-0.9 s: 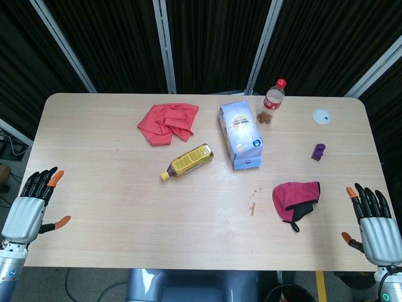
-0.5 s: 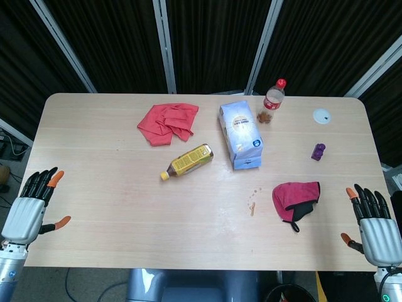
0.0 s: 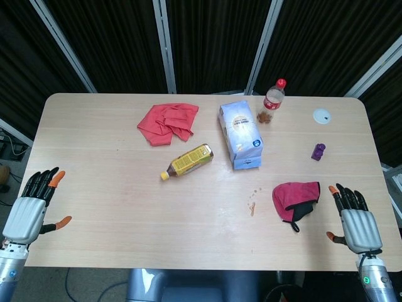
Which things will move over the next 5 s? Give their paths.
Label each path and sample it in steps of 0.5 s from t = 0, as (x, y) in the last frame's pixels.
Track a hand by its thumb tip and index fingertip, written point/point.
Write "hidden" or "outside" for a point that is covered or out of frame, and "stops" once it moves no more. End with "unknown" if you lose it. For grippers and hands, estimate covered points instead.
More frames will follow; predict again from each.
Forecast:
magenta and black cloth: (295, 201) (295, 201) (294, 200) (290, 198) (272, 201) (249, 210) (257, 203) (290, 186) (289, 190) (251, 211) (267, 207)
right robot hand: (327, 232)/(330, 186) (305, 226)/(307, 183) (298, 216)/(300, 182) (292, 207)/(294, 184) (274, 206)/(276, 191) (252, 213)/(254, 198) (259, 206)/(262, 193) (292, 190)/(297, 176) (291, 193)/(295, 179) (254, 214)/(254, 199) (269, 209)/(270, 195)

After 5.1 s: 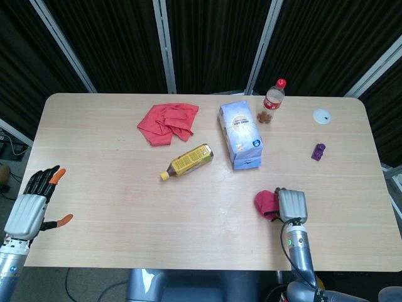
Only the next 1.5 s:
magenta and black cloth: (273, 204) (294, 189) (290, 191) (290, 191)
right robot hand: (274, 207)/(276, 193) (298, 197)/(301, 177) (309, 196)/(313, 157) (333, 214)/(340, 170)

